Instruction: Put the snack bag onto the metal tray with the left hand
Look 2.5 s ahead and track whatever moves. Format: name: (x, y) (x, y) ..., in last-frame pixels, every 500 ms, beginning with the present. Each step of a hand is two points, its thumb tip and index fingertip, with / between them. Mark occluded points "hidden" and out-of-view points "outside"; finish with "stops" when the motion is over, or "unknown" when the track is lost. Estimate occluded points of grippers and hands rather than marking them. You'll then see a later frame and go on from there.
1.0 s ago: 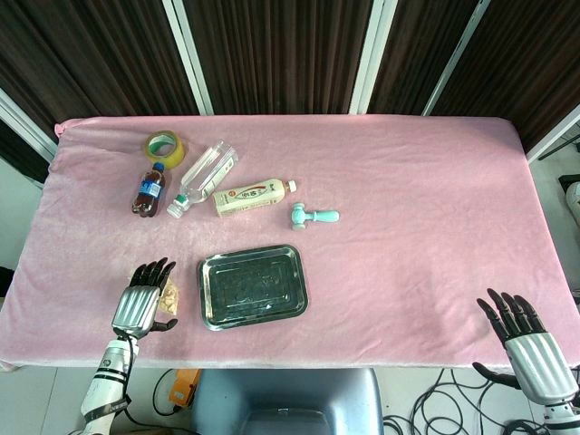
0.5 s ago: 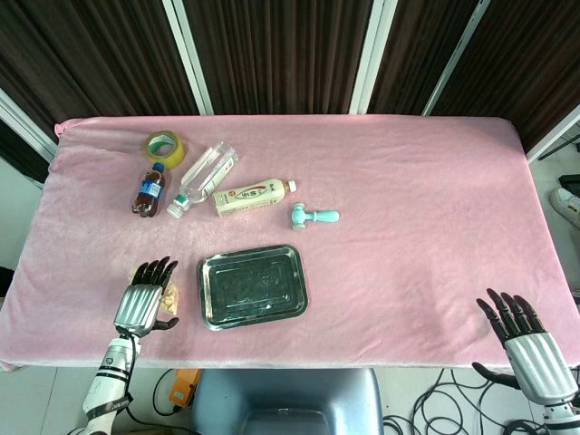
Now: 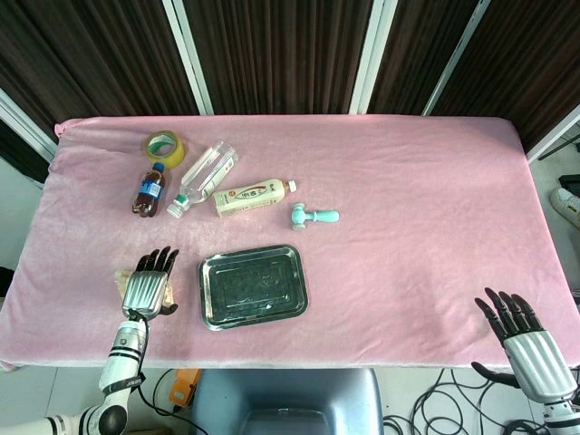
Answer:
clear bag of pale yellow snacks: (145, 289) (148, 300) (172, 298) (219, 281) (251, 269) (256, 267)
left robot hand: (177, 304)/(178, 250) (167, 275)/(165, 269) (187, 264)/(190, 269) (229, 261)/(236, 242) (217, 278)/(221, 232) (134, 313)/(131, 262)

